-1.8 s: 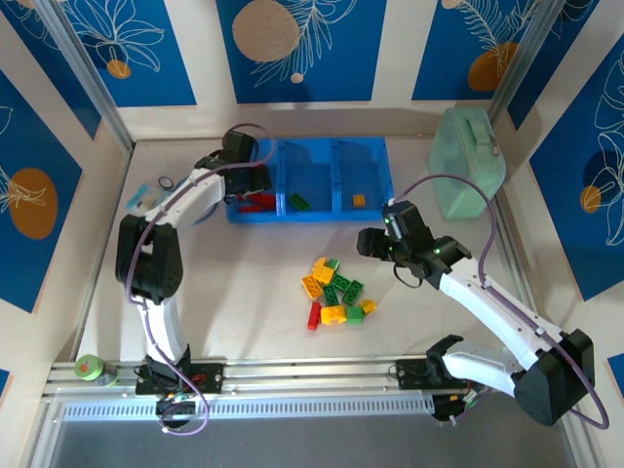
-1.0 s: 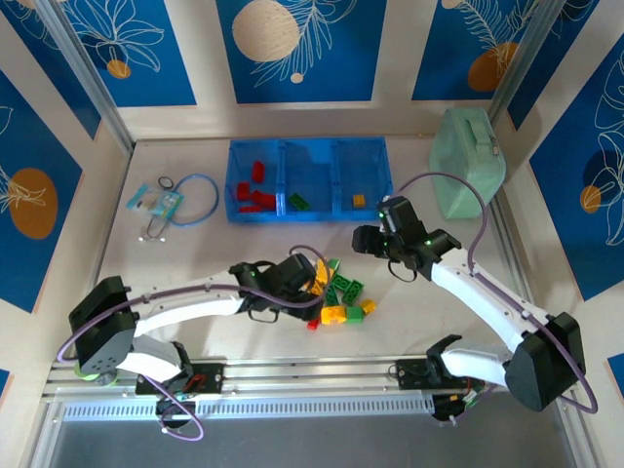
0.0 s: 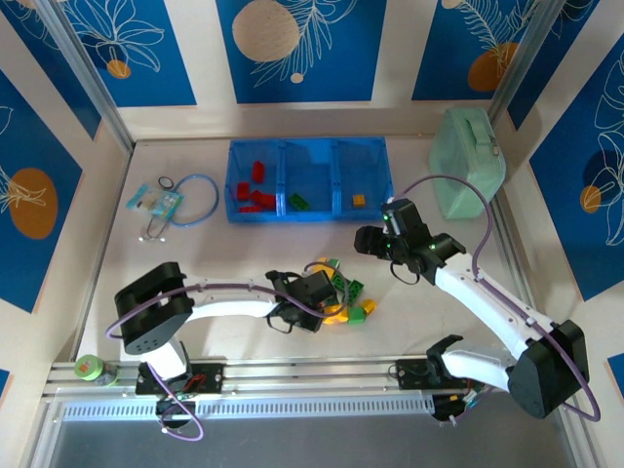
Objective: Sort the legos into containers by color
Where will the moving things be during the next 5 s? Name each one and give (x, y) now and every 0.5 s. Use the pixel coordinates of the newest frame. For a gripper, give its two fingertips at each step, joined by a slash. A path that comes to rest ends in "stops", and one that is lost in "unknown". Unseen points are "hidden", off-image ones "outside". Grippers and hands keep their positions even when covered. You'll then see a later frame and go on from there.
large rounded yellow brick: (335, 315) (335, 315) (335, 315) (335, 315) (335, 315) (335, 315) hidden (318, 321) (318, 325) stops
robot's left gripper: (302, 316)/(314, 322) (290, 290)/(297, 292) (245, 229)/(252, 228) (247, 197)/(256, 195) (240, 193)/(264, 188) (245, 229)/(270, 227) (250, 237)/(274, 236) (247, 241)/(271, 240) (244, 245)/(269, 244) stops
robot's right gripper: (363, 239)/(385, 242) (365, 239)/(387, 243) (363, 240)/(384, 244) (363, 243)/(385, 246) (359, 247)/(380, 249) (329, 298)/(351, 290) (328, 324)/(353, 313) (304, 318)/(328, 307) (306, 325)/(329, 311) (306, 327)/(330, 313) (310, 330)/(333, 316)

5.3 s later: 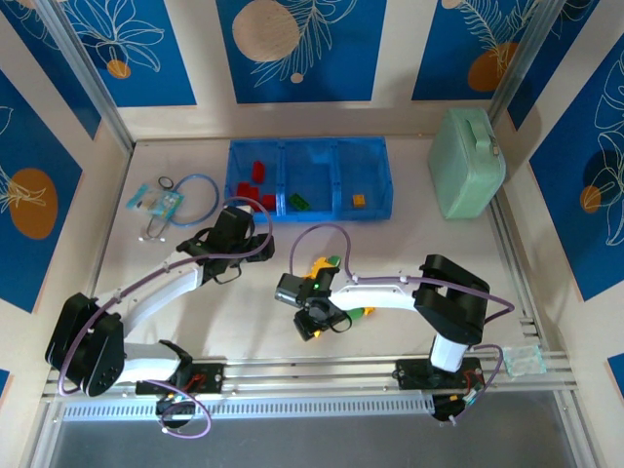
large rounded yellow brick: (320, 326) (321, 292) (347, 225) (358, 199) (362, 201) hidden hidden (365, 202) stops
small square yellow brick: (359, 201) (359, 201) hidden hidden (371, 188) hidden (371, 188) stops
long yellow brick: (310, 287) hidden (310, 287) hidden hidden hidden hidden hidden (298, 279) stops
robot's left gripper: (243, 246)/(268, 244) (243, 245)/(267, 244) (255, 261)/(279, 261) (284, 278)/(306, 285) (310, 290)/(330, 299) (316, 300)/(332, 307) (318, 301)/(332, 307) (314, 295)/(324, 299) (304, 268)/(314, 271) (297, 206)/(306, 207) (294, 182)/(319, 185)
robot's right gripper: (311, 329)/(332, 316) (309, 296)/(330, 286) (340, 210)/(362, 209) (350, 194)/(373, 195) (353, 185)/(379, 187) (357, 193)/(384, 196) (361, 204)/(387, 208) (363, 215)/(390, 219) (368, 236)/(393, 240) (364, 249)/(390, 252) (360, 273)/(387, 274)

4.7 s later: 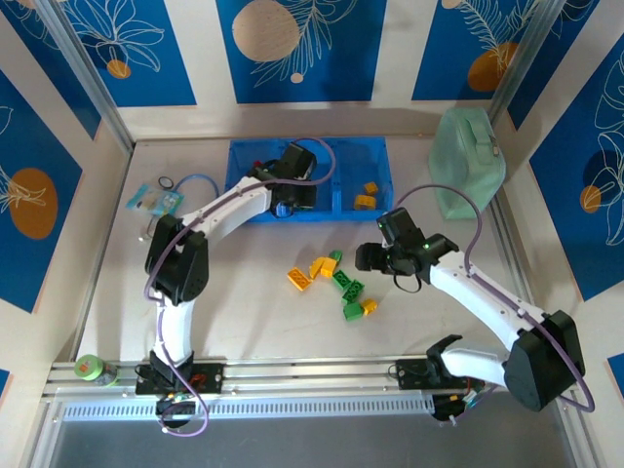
square green brick: (353, 312) (353, 312) hidden hidden hidden hidden hidden hidden hidden (313, 198) (313, 198)
robot's left gripper: (299, 196)/(308, 197) (292, 183)/(318, 186) (279, 204)/(305, 207) (269, 223)/(294, 225) (263, 232)/(287, 233) (260, 233)/(284, 234) (252, 244)/(276, 245) (253, 269)/(276, 270) (263, 272)/(286, 275) (277, 280)/(301, 284) (283, 279)/(305, 283)
robot's right gripper: (364, 259)/(390, 261) (354, 282)/(382, 280) (347, 310)/(374, 305) (342, 319)/(368, 314) (344, 320)/(365, 315) (340, 314)/(355, 310) (318, 245)/(333, 243) (303, 197)/(316, 194) (298, 198)/(323, 192) (327, 198)/(356, 195) (349, 217)/(376, 218)

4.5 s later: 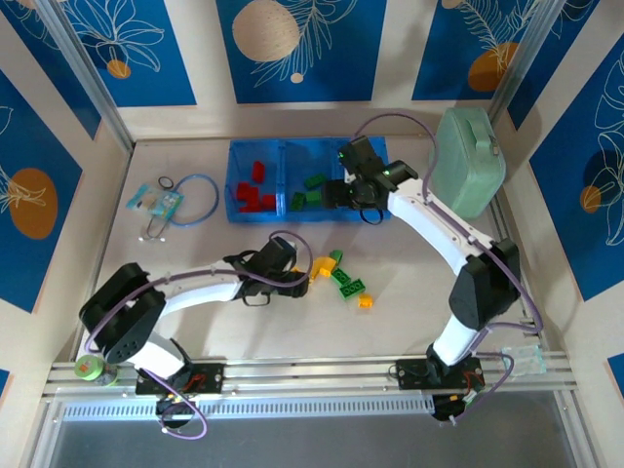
long yellow brick: (298, 279) hidden hidden hidden hidden hidden hidden (355, 187) stops
robot's left gripper: (278, 280)/(302, 284) (284, 279)/(304, 283) (293, 275)/(302, 277) (308, 227)/(315, 228) (341, 178)/(348, 179) (334, 169)/(359, 174) (313, 174)/(339, 180) (283, 213)/(308, 219) (258, 245)/(283, 249) (254, 251)/(278, 254) (251, 261)/(275, 263)
robot's right gripper: (330, 199)/(359, 197) (349, 217)/(377, 218) (354, 221)/(381, 223) (378, 239)/(404, 245) (387, 248)/(414, 256) (383, 251)/(410, 258) (359, 266)/(388, 265) (338, 288)/(370, 277) (339, 295)/(367, 282) (339, 286)/(361, 276) (337, 273)/(365, 264)

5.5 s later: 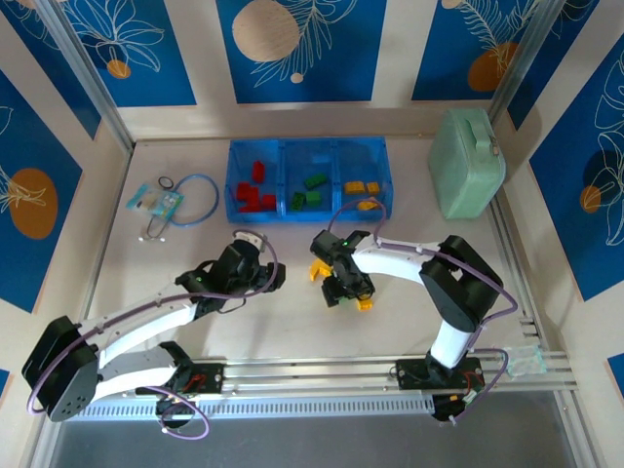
long green brick: (348, 292) hidden hidden (351, 198) stops
small yellow brick: (365, 303) (361, 306) (361, 306) (361, 306) (361, 306) (361, 306) hidden hidden hidden hidden (355, 203)
robot's left gripper: (257, 267)/(280, 269) (257, 265)/(281, 268) (265, 271)/(288, 276) (284, 277)/(306, 286) (337, 290)/(357, 307) (352, 299)/(370, 317) (356, 302)/(364, 310) (347, 270)/(355, 276) (358, 181)/(367, 184) (349, 178)/(367, 182) (338, 169)/(363, 176)
robot's right gripper: (338, 301)/(361, 292) (337, 277)/(356, 270) (354, 202)/(374, 202) (346, 187)/(378, 185) (372, 200)/(408, 204) (377, 215)/(411, 222) (386, 218)/(420, 226) (393, 233)/(425, 244) (388, 244)/(420, 255) (385, 248)/(417, 258) (376, 255)/(409, 262)

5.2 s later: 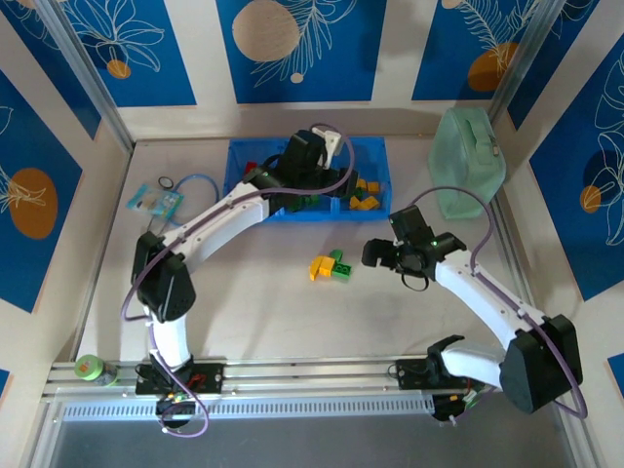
robot's left gripper: (326, 169)/(351, 177) (286, 207)/(310, 213) (260, 226)/(284, 232) (255, 233)/(279, 238) (252, 236)/(276, 241) stops
robot's right gripper: (372, 257)/(404, 263) (364, 184)/(385, 188) (355, 176)/(370, 177) (353, 189)/(370, 191) (350, 191)/(365, 193) (352, 189)/(359, 190) (356, 180)/(363, 181) (349, 180)/(369, 183) (346, 193)/(366, 196) (349, 191)/(358, 193) (355, 186)/(362, 187)

